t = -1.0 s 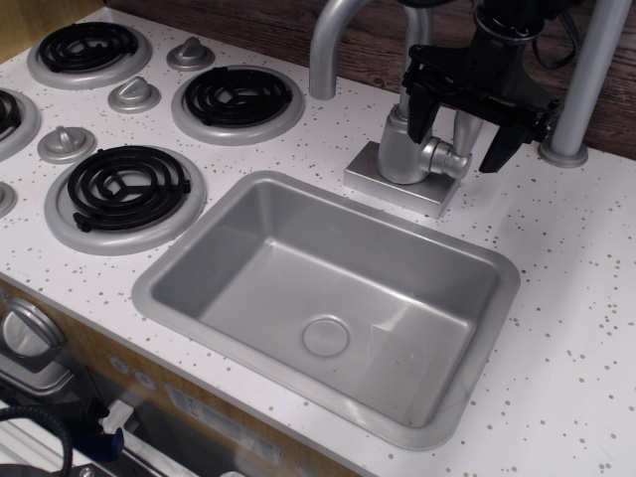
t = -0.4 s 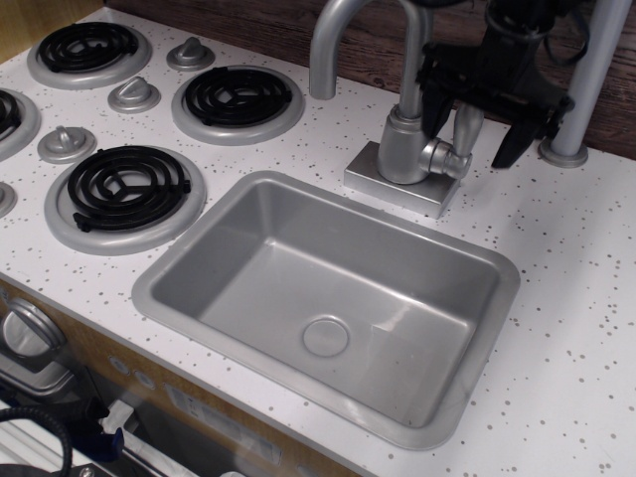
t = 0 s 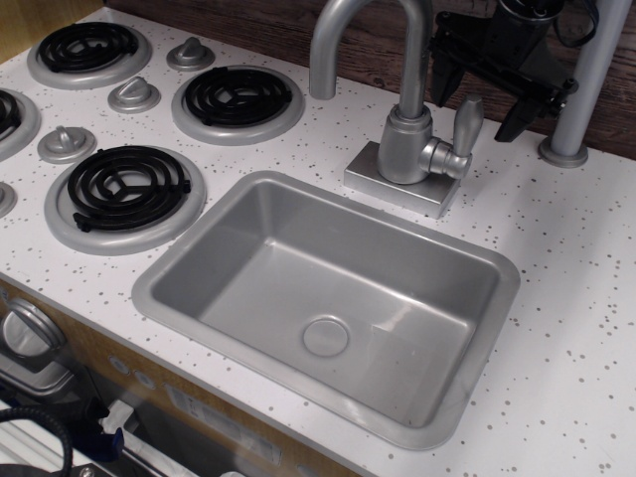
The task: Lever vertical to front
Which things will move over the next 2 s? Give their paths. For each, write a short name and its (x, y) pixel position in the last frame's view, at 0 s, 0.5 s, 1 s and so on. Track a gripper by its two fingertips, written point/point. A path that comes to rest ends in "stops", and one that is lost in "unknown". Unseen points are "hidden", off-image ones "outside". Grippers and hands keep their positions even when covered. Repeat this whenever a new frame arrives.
silver faucet lever: (463, 137) (463, 137) (458, 146) (450, 169) (442, 192)
black robot gripper: (438, 104)/(503, 139) (446, 110)/(490, 135) (443, 128)/(475, 144) (433, 169)/(461, 181) (422, 211)/(446, 218)

